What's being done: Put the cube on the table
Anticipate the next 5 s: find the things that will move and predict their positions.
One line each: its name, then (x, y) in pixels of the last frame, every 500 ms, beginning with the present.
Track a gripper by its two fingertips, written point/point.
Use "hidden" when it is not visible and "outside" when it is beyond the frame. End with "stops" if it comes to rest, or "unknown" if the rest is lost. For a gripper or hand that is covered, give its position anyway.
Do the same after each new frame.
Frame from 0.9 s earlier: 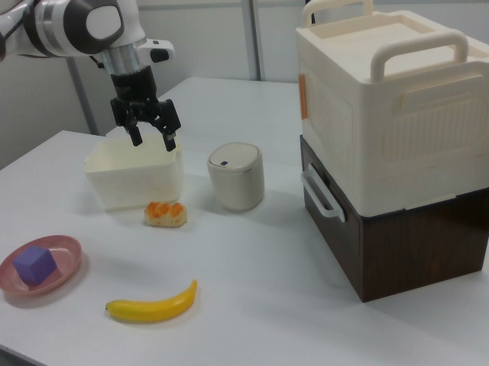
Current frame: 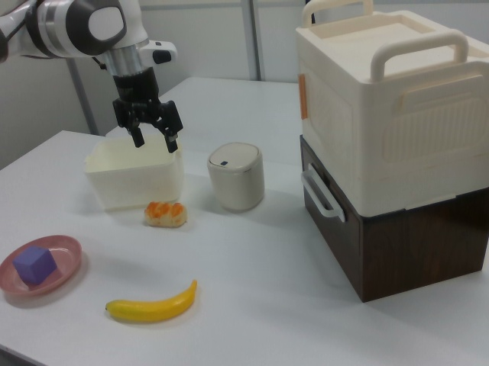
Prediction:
purple cube: (34, 265) (34, 265) (34, 265) (34, 265) (34, 265) (33, 264) (32, 263) (80, 240) (142, 219) (185, 231) (207, 237)
gripper: (173, 151)/(143, 147) (162, 152)/(132, 149) (113, 167)/(81, 164) (71, 201)/(38, 195) (55, 237)/(25, 231) (43, 259)/(15, 254) (38, 267)/(21, 264) (68, 233)/(51, 231) (162, 222)/(143, 220) (190, 217)/(159, 213) (191, 161)/(159, 158)

